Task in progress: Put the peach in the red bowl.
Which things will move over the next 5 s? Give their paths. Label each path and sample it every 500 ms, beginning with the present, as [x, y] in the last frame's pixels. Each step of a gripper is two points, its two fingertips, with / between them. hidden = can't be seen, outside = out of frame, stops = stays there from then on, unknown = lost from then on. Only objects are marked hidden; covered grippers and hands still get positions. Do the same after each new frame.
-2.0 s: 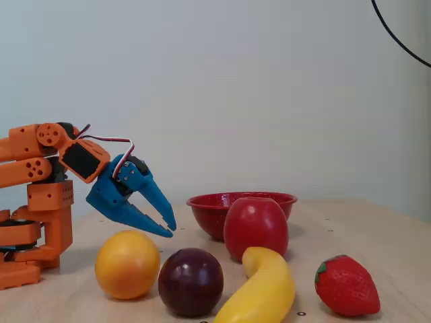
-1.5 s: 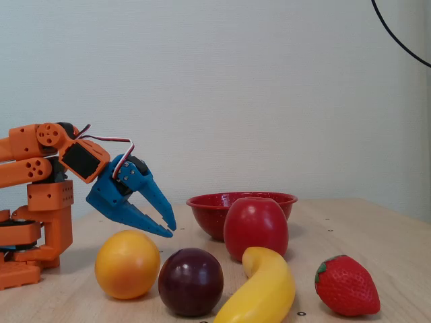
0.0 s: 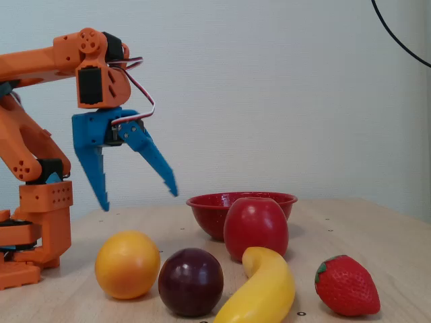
yellow-orange peach: [127, 264] [127, 264] [127, 264] [127, 264] [127, 264] [127, 264] [127, 264] [126, 265] [129, 265] [129, 265] [118, 243]
blue robot gripper: [106, 210]/[176, 195] [100, 236]/[198, 207] [91, 260]/[192, 229] [87, 280]/[190, 245] [90, 293]/[190, 248] [93, 296]/[191, 249] [94, 296]/[187, 251] [94, 297]/[172, 259] [100, 293]/[171, 258] [100, 294]/[171, 258] [85, 264]/[161, 251]

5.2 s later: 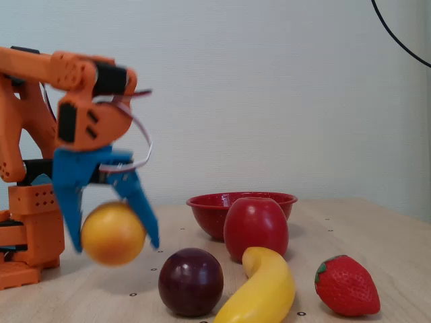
yellow-orange peach: [113, 233] [162, 170] [191, 174] [219, 178] [238, 194] [249, 212] [260, 212] stops
blue robot gripper: [79, 252]/[157, 248] [133, 190]/[203, 179] [168, 194]/[225, 178] [204, 198]/[246, 178] [222, 205]/[263, 183] [230, 208]/[274, 184] [240, 182]/[276, 159] [220, 154]/[225, 149] [185, 188]/[191, 181] [179, 215]/[183, 208] [182, 223]/[184, 216]

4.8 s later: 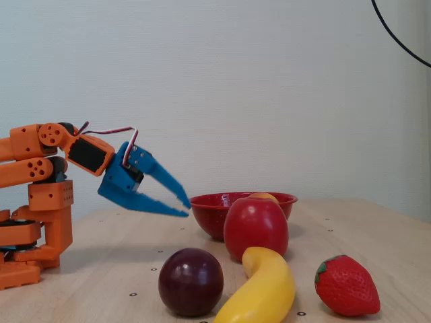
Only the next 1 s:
blue robot gripper: [188, 215]/[189, 208] [172, 234]/[176, 227] [172, 234]/[176, 227]

